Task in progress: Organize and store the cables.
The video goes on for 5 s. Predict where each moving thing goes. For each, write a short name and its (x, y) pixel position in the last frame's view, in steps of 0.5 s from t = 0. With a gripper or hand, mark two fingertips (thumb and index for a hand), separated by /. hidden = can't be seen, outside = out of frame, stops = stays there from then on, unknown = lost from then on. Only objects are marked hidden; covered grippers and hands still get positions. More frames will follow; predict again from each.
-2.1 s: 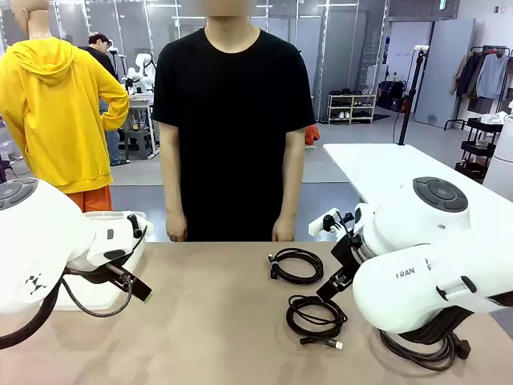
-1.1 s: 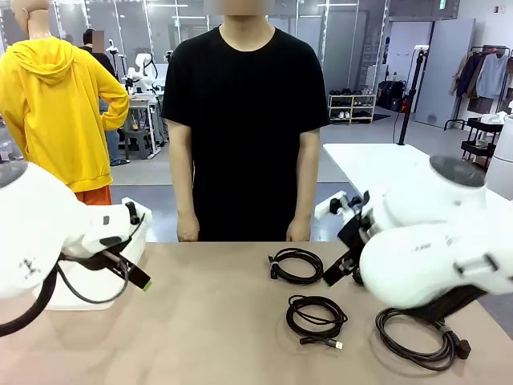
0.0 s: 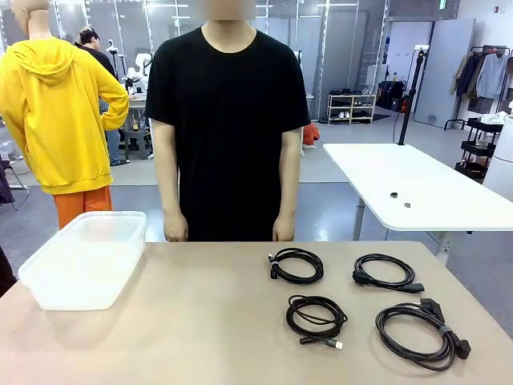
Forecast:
small coiled black power cable: (386, 274) (386, 274) (386, 274) (386, 274) (368, 263) (355, 246) (348, 186) (332, 139) (347, 144) (362, 147) (374, 149)
hand on the left: (185, 238)/(181, 243) (201, 239)/(197, 244) (217, 239)/(212, 244) (238, 235)/(234, 239) (243, 226)/(240, 230) (252, 238)/(248, 243) (315, 209)/(315, 217) (363, 157)/(361, 169) (376, 144)/(376, 154) (386, 137)/(388, 146) (388, 146)/(387, 154)
hand on the right: (275, 239)/(280, 244) (308, 234)/(316, 240) (341, 230)/(352, 236) (375, 251)/(390, 263) (377, 262)/(391, 272) (366, 242)/(379, 248) (347, 181)/(357, 194) (334, 141)/(337, 153) (357, 133)/(361, 143) (373, 130)/(378, 139) (376, 139)/(383, 145)
robot's right gripper: outside outside outside outside outside outside outside outside/(493, 252) (500, 293)/(456, 294) (475, 311)/(434, 311) (467, 330)/(427, 330)

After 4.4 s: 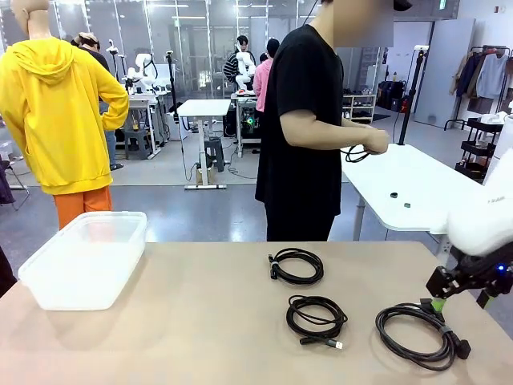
large coiled black power cable: (422, 334) (422, 334) (422, 334) (422, 332) (426, 317) (411, 294) (327, 288) (245, 297) (217, 327) (218, 344) (218, 344)
small coiled black power cable: (359, 147) (371, 149) (367, 153) (363, 154) (363, 158) (368, 156) hidden hidden (372, 155) (368, 155) hidden
hand on the left: (386, 136)/(388, 144) (388, 144)/(387, 152) (381, 149)/(381, 157) (382, 150)/(382, 158) (388, 176)/(394, 177) (389, 193)/(396, 191) (378, 151)/(382, 156) (383, 138)/(385, 145) (386, 136)/(390, 141) (383, 125)/(380, 140) (380, 131)/(380, 142)
hand on the right: (372, 128)/(378, 137) (375, 137)/(382, 144) (371, 137)/(377, 146) (371, 139)/(376, 148) (369, 143)/(374, 151) (371, 143)/(373, 150) (369, 139)/(372, 147) (374, 134)/(378, 143) (374, 130)/(380, 142) (374, 144)/(377, 154) (371, 139)/(375, 149)
robot's left gripper: outside outside outside outside outside outside outside outside outside outside (7, 227)/outside
robot's right gripper: (479, 308)/(437, 308) (468, 328)/(428, 328) (450, 334)/(439, 334) (450, 333)/(438, 333) (454, 315)/(446, 315) (442, 291)/(435, 291) (355, 281)/(347, 281) (273, 292)/(266, 292) (248, 321)/(241, 322) (264, 328)/(228, 328) (284, 305)/(250, 304)

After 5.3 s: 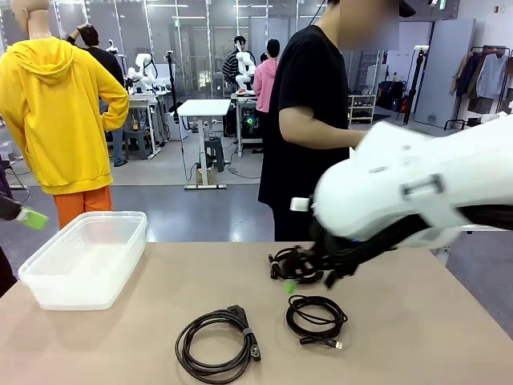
large coiled black power cable: (218, 344) (218, 344) (218, 344) (218, 344) (218, 344) (218, 344) (218, 344) (218, 344) (218, 344) (217, 343) (214, 331)
small coiled black power cable: hidden (382, 159) (382, 158) (382, 158) (381, 159) (379, 159) (375, 156) (372, 152) (370, 148) (368, 144) (368, 143)
hand on the left: (378, 135)/(380, 143) (386, 141)/(389, 149) (386, 142)/(389, 149) (385, 140)/(388, 148) (384, 137)/(387, 144) (388, 134)/(391, 140) (390, 128)/(393, 136) (389, 124)/(391, 133) (388, 120)/(389, 129) (388, 116)/(391, 125) (387, 119)/(396, 127)
hand on the right: (370, 136)/(374, 146) (380, 136)/(387, 142) (382, 134)/(390, 141) (385, 133)/(392, 141) (386, 133)/(394, 140) (383, 130)/(390, 138) (384, 125)/(390, 133) (382, 122)/(388, 130) (381, 119)/(386, 127) (382, 113)/(387, 119) (382, 108)/(384, 117)
robot's left gripper: (46, 224)/(32, 215) (149, 219)/(117, 223) (206, 237)/(165, 242) (237, 268)/(193, 273) (238, 265)/(195, 270) (247, 288)/(203, 296) (262, 311)/(221, 323) (263, 326)/(224, 339) (255, 333)/(238, 338) (252, 337)/(244, 340) (247, 316)/(241, 318)
robot's right gripper: (335, 287)/(299, 289) (431, 265)/(404, 274) outside outside stops

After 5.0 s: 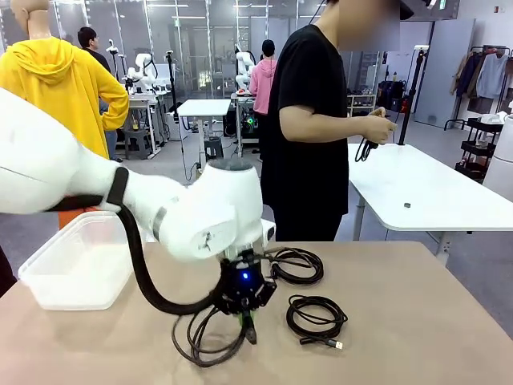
large coiled black power cable: (214, 331) (161, 265) (123, 233) (100, 224) (78, 215) (67, 218) (75, 239) (85, 257) (89, 262) stops
small coiled black power cable: (368, 143) (366, 144) (366, 145) (367, 146) (367, 147) (367, 148) (366, 150) (364, 155) (362, 158) stops
hand on the left: (387, 119)/(396, 127) (387, 120)/(390, 130) (388, 124)/(390, 140) (390, 126)/(393, 138) (393, 127)/(395, 137) (394, 130)/(397, 139) (392, 135)/(397, 144) (389, 140)/(392, 148) (387, 143)/(390, 150) (386, 148)/(388, 154) (385, 155)/(389, 161)
hand on the right: (382, 108)/(384, 117) (383, 113)/(387, 122) (378, 120)/(385, 129) (379, 122)/(386, 131) (379, 124)/(387, 132) (379, 126)/(387, 135) (378, 129)/(385, 138) (379, 133)/(387, 142) (379, 135)/(386, 144) (378, 139)/(386, 148) (374, 145)/(382, 153)
robot's left gripper: (247, 316)/(241, 318) (205, 261)/(197, 260) (169, 235)/(161, 232) (177, 243)/(169, 241) (125, 225)/(118, 222) (102, 215)/(95, 213) (110, 237)/(103, 236) (123, 246)/(92, 244) (126, 240)/(95, 240) stops

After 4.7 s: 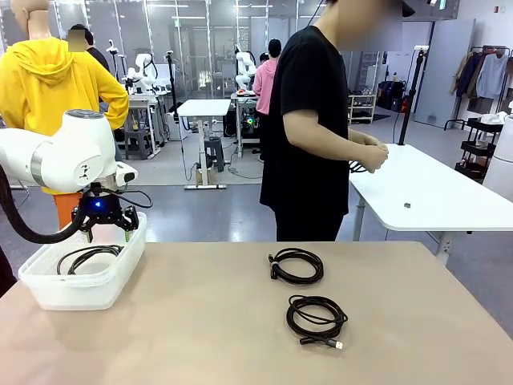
small coiled black power cable: (362, 161) (364, 162) (368, 157) (373, 152) (369, 155) (365, 158) (361, 168) (358, 184) (358, 199) (389, 262) (406, 293)
small dark cable tie: hidden hidden hidden hidden hidden hidden hidden hidden hidden (403, 262) (421, 310)
hand on the left: (385, 150)/(387, 156) (386, 158)/(390, 164) (390, 144)/(392, 152) (394, 129)/(395, 140) (389, 134)/(392, 147) (385, 140)/(388, 155) (373, 156)/(377, 170) (357, 178)/(359, 189) (345, 200)/(346, 209) (289, 217)/(289, 225) (217, 225)/(215, 231)
hand on the right: (378, 142)/(386, 150) (370, 147)/(380, 156) (378, 134)/(386, 142) (385, 122)/(392, 129) (384, 128)/(390, 136) (383, 135)/(388, 144) (379, 150)/(379, 159) (374, 171)/(366, 180) (374, 194)/(359, 199) (414, 243)/(402, 247) (436, 283)/(424, 289)
robot's left gripper: (127, 240)/(93, 240) (127, 240)/(93, 240) (134, 209)/(101, 209) (116, 214)/(93, 209) (63, 230)/(52, 220) (6, 257)/outside outside stops

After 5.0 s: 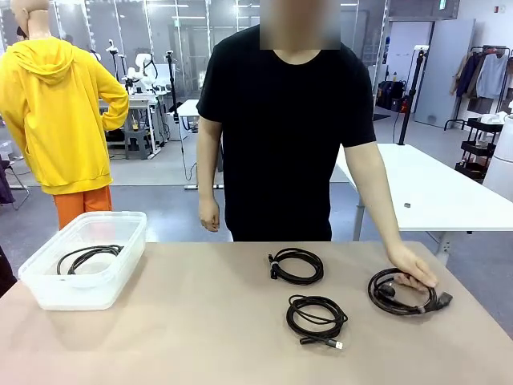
small coiled black power cable: (406, 293) (406, 295) (406, 297) (406, 298) (406, 298) (406, 298) (407, 298) (410, 296) (414, 285) (418, 262) (421, 263)
coiled black USB cable: (317, 320) (317, 320) (317, 320) (317, 320) (317, 320) (311, 315) (301, 295) (331, 219) (371, 156) (378, 146) (379, 147)
hand on the left: (217, 225)/(215, 231) (237, 237)/(233, 242) (256, 248)/(251, 254) (273, 246)/(269, 253) (289, 236)/(287, 245) (289, 271)/(296, 277) (294, 276)/(296, 284) (330, 201)/(326, 213) (367, 147)/(369, 157) (384, 141)/(394, 150) (386, 142)/(400, 151)
hand on the right: (436, 283)/(424, 289) outside outside outside (341, 230)/(341, 238) (333, 219)/(333, 227) (334, 217)/(334, 224) (349, 189)/(353, 202) (364, 151)/(371, 167) (383, 139)/(389, 147) (385, 139)/(392, 146)
robot's right gripper: outside (493, 254)/(504, 288) (436, 266)/(443, 299) (423, 282)/(431, 315) (422, 299)/(430, 332) (417, 304)/(424, 334) (414, 317)/(416, 325) (414, 315)/(417, 323) (414, 297)/(416, 303) (421, 272)/(423, 278) (423, 277)/(425, 282)

